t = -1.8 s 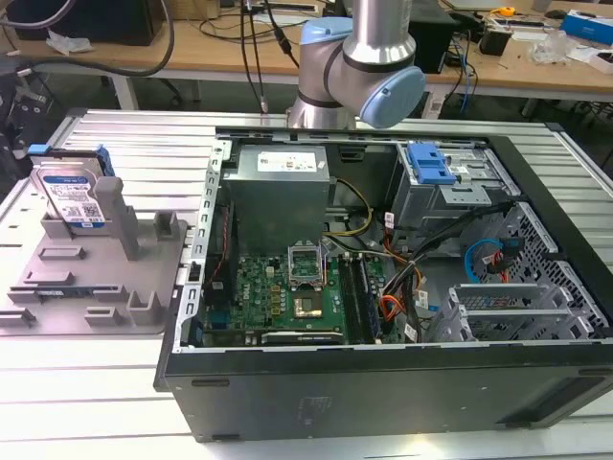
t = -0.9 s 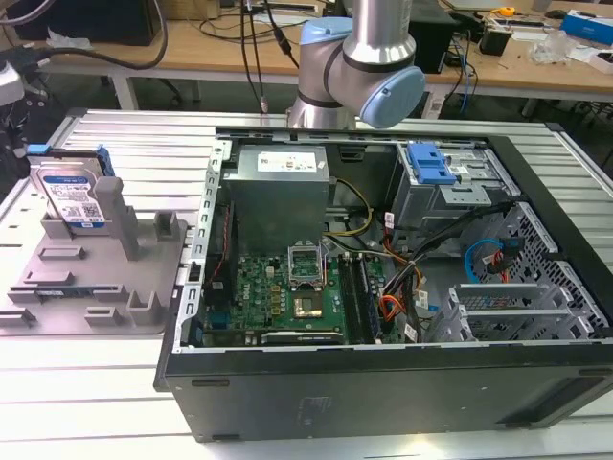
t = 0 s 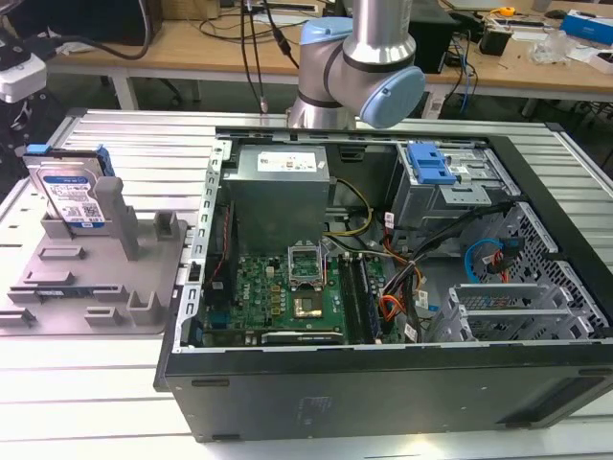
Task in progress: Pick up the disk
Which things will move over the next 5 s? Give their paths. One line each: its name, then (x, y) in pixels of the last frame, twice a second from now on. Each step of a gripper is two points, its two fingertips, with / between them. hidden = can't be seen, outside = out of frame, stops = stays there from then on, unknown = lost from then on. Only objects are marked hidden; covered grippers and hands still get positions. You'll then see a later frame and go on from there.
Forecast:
black robot gripper: (26, 174)/(8, 164) (35, 170)/(15, 161) (40, 168)/(19, 160) (39, 167)/(19, 162) (38, 167)/(19, 165) (37, 166)/(19, 167) (36, 166)/(16, 172) (34, 166)/(9, 188) (32, 167)/(6, 195) (32, 168)/(8, 195) (34, 168)/(11, 195)

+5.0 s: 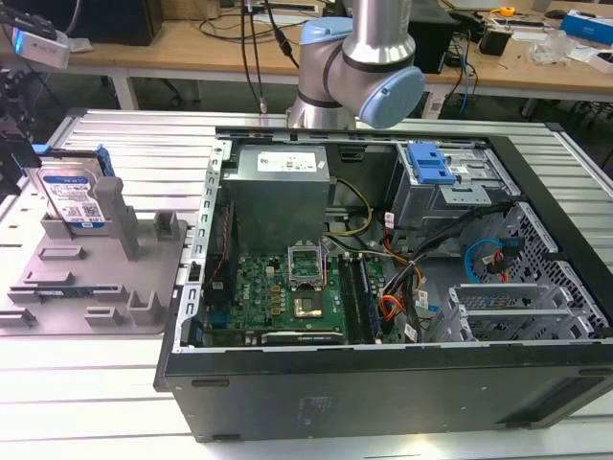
black robot gripper: (34, 168)/(11, 195) (34, 166)/(13, 192) (32, 161)/(15, 185) (28, 154)/(16, 175) (30, 149)/(17, 166) (32, 146)/(19, 161) (35, 146)/(21, 161) (37, 146)/(23, 161) (39, 146)/(25, 161) (42, 147)/(27, 162) (45, 150)/(31, 166)

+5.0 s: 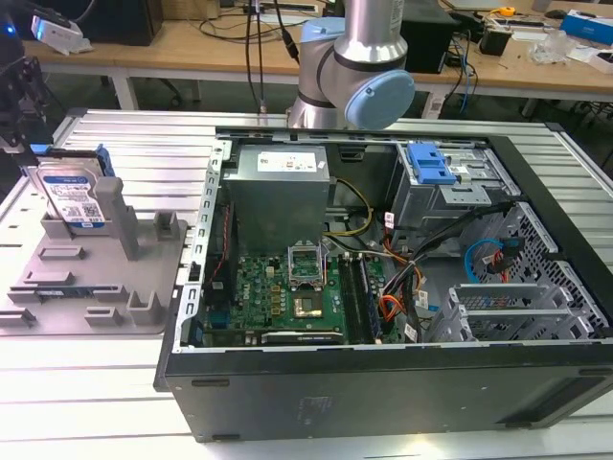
black robot gripper: (45, 150)/(31, 166) (48, 154)/(33, 171) (51, 156)/(36, 175) (53, 158)/(37, 177) (54, 160)/(39, 180) (54, 161)/(40, 182) (55, 161)/(40, 182) (55, 161)/(40, 182) (55, 162)/(41, 182) (54, 165)/(43, 182) (52, 168)/(44, 182)

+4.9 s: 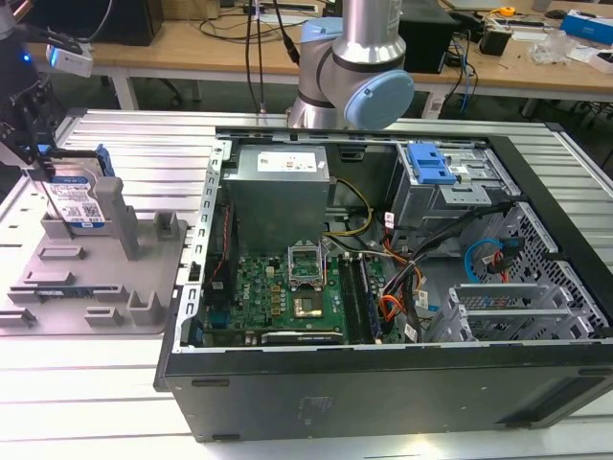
hard disk in blue caddy: (76, 192) (76, 192) (76, 192) (76, 192) (76, 192) (74, 187) (71, 180) (65, 167) (60, 154) (55, 141) (49, 125)
black robot gripper: (52, 168)/(44, 182) (51, 168)/(45, 181) (50, 169)/(46, 181) (50, 170)/(46, 180) (50, 170)/(46, 180) (47, 165)/(44, 176) (43, 157)/(39, 167) (35, 142)/(32, 152) (28, 126)/(24, 137) (20, 111)/(17, 121) (14, 99)/(11, 109)

